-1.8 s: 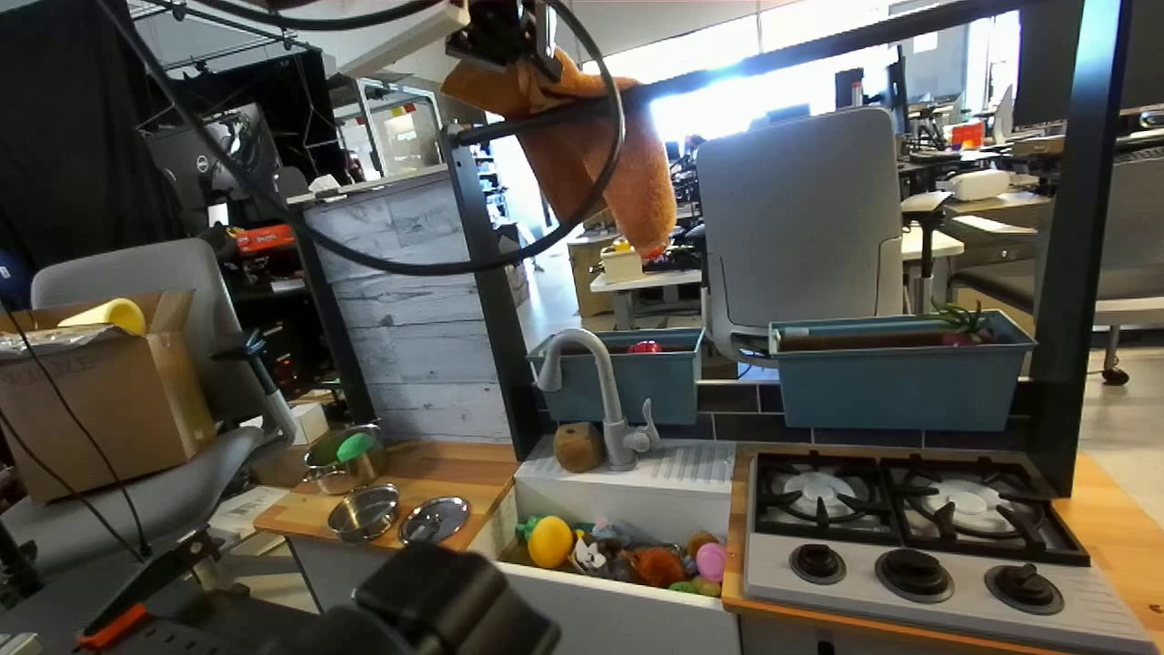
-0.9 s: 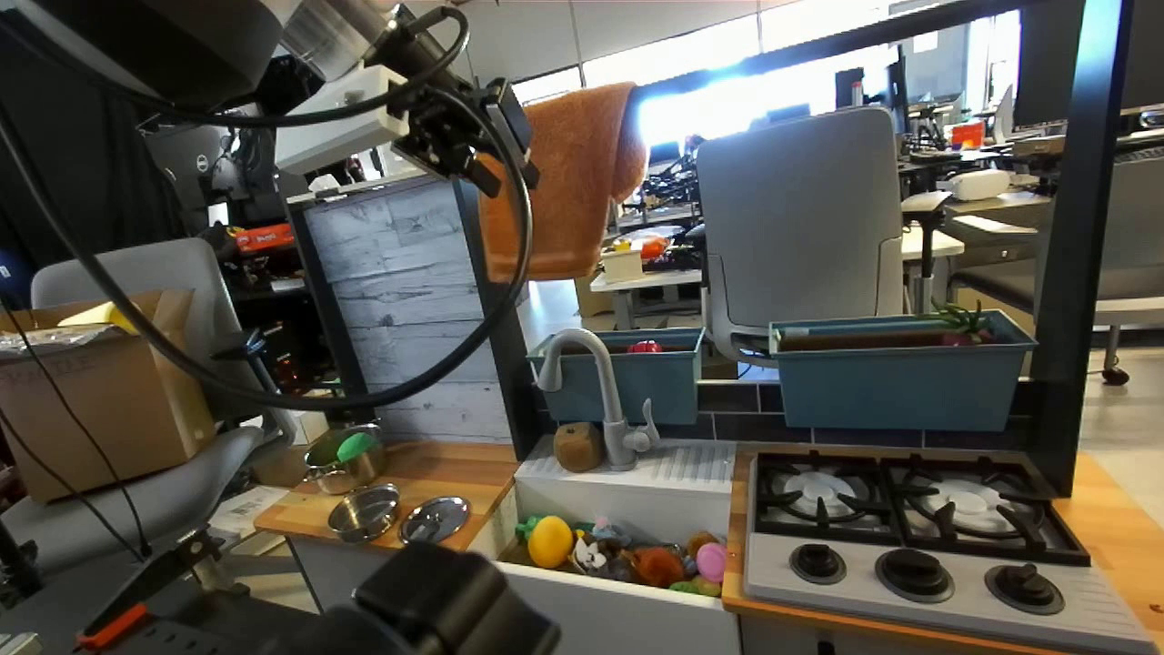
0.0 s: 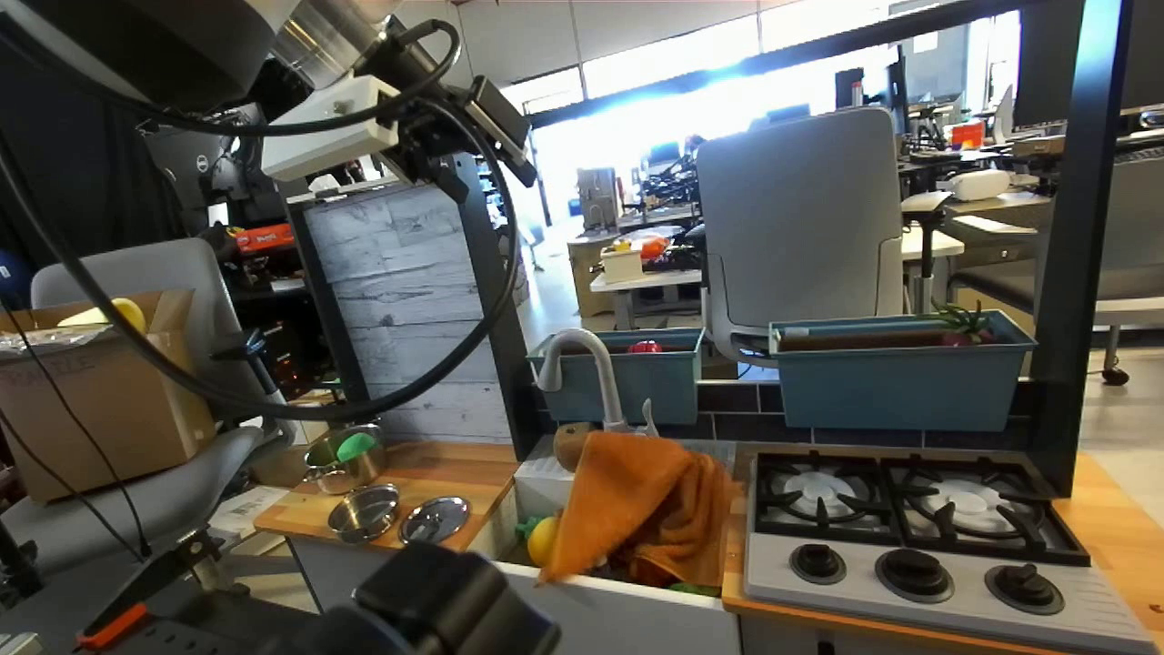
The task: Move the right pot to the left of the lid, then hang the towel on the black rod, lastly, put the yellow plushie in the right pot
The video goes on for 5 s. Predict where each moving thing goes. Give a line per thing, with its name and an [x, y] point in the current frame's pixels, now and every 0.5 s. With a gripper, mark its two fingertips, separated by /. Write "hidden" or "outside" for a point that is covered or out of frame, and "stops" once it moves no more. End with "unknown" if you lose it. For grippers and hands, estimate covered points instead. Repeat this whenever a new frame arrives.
orange towel: [638, 504] [642, 513] [644, 519] [644, 519] [644, 519] [644, 519] [644, 519] [643, 498] [632, 412] [605, 304] [576, 232]
gripper: [530, 180]/[467, 196] [518, 220]/[457, 235] [526, 340]/[469, 342] [586, 382]/[533, 383] [630, 462]/[576, 458] [687, 531]/[641, 525] [683, 525]/[672, 524] [655, 474]/[650, 474] [634, 378]/[629, 378] [582, 267]/[577, 268] [560, 202]/[555, 202]

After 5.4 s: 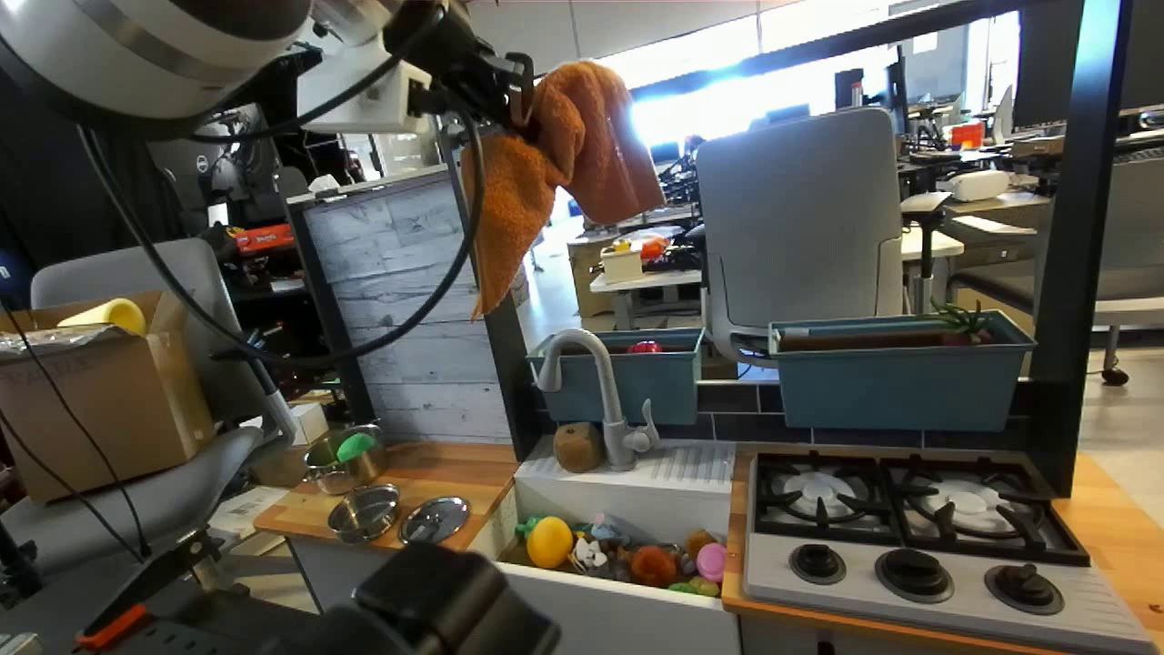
orange towel: [555, 162] [558, 48] [582, 14] [628, 41] [629, 95] [607, 108] [591, 111] [588, 110] [591, 116] [587, 143] [587, 153]
gripper: [533, 135]/[528, 135] [536, 1]/[531, 2] outside [613, 11]/[608, 11] [621, 79]/[617, 78] [592, 99]/[587, 99] [576, 94]/[571, 95] [587, 92]/[561, 94] [604, 121]/[543, 126] [607, 149]/[542, 152] [629, 47]/[563, 46]

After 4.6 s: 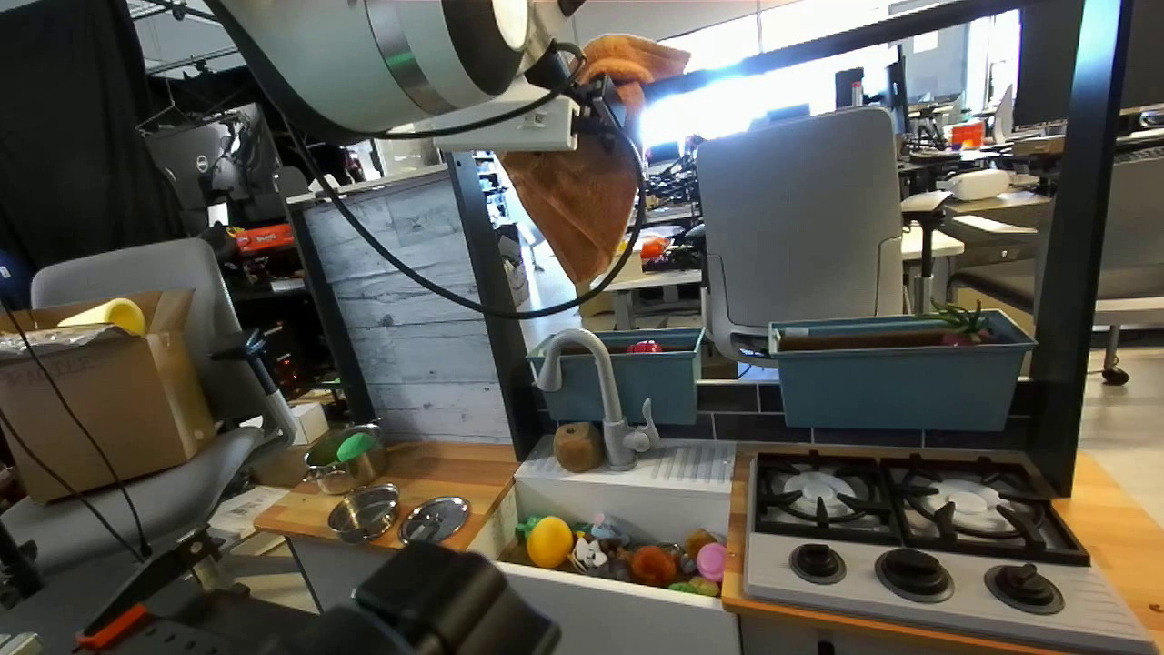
gripper: [607, 148]/[542, 151] [633, 8]/[568, 5] outside [601, 85]/[536, 87] [585, 102]/[514, 115] [573, 230]/[499, 240] [556, 362]/[483, 376] [590, 483]/[523, 498] [582, 546]/[522, 564] [582, 541]/[528, 563] [586, 535]/[552, 552]

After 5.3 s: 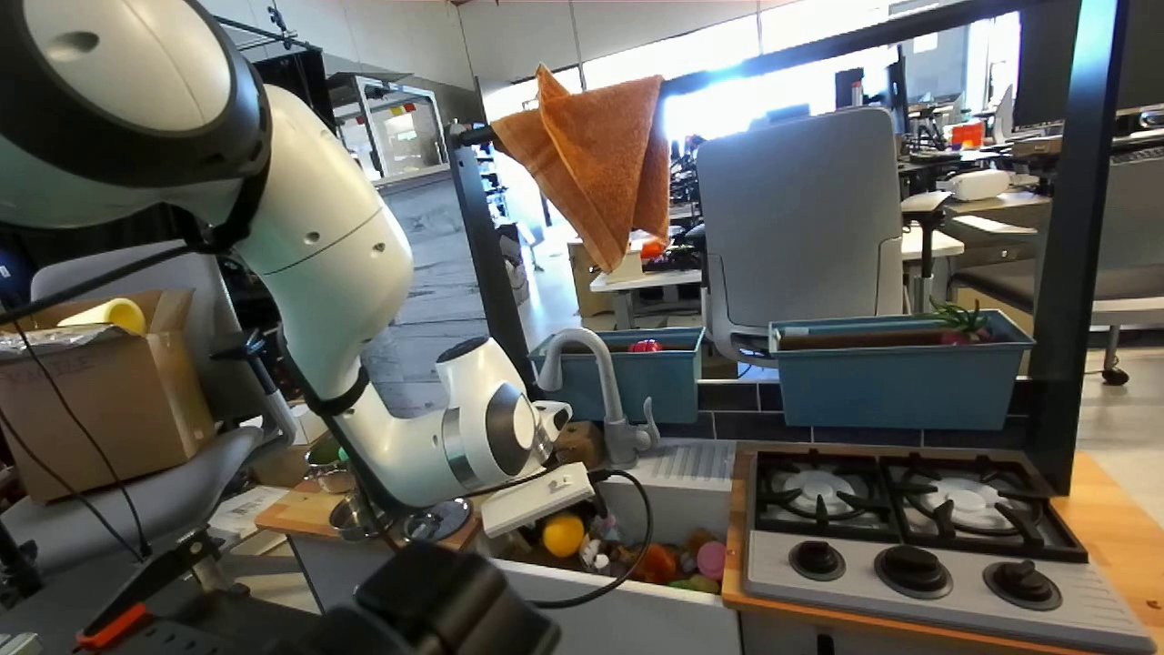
yellow plushie: [562, 533] [557, 531] [529, 491] [484, 462] [433, 450] [382, 438] [364, 467] [361, 483] [359, 497] [356, 508] [355, 508]
gripper: [584, 538]/[564, 548] [573, 548]/[572, 548] [546, 513]/[546, 513] [486, 445]/[486, 445] [402, 424]/[402, 424] [391, 442]/[391, 442] [376, 480]/[376, 480] [364, 495]/[357, 498] [377, 494]/[335, 512] [388, 485]/[326, 511] [396, 491]/[332, 517]

